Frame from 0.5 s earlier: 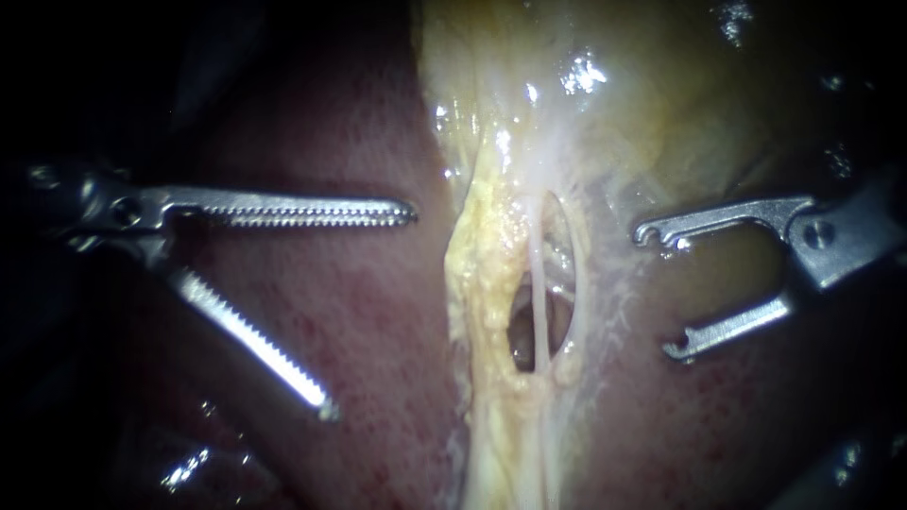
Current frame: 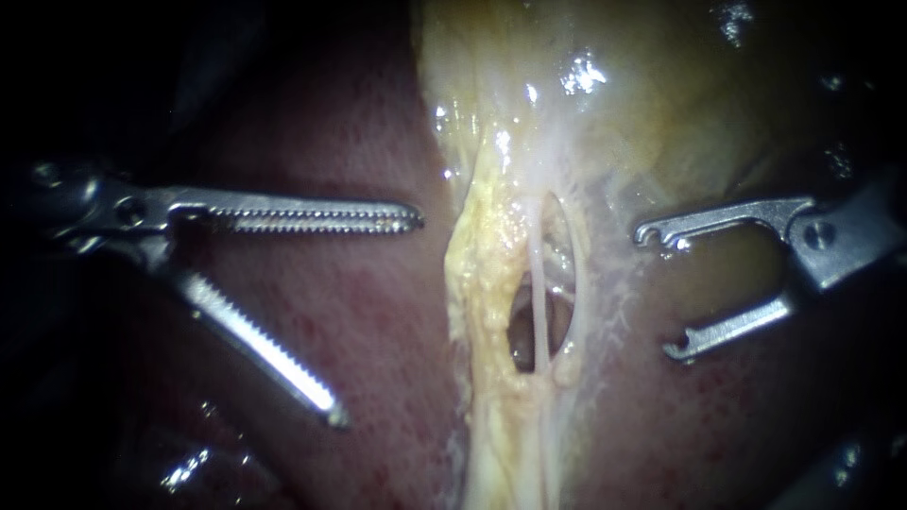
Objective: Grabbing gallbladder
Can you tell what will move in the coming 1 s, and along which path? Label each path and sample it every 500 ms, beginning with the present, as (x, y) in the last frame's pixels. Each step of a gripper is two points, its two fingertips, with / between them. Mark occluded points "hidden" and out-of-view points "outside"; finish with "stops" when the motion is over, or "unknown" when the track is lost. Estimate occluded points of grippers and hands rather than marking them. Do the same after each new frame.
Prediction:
left gripper: (422, 218)/(343, 422) (442, 215)/(421, 364) (473, 238)/(468, 344)

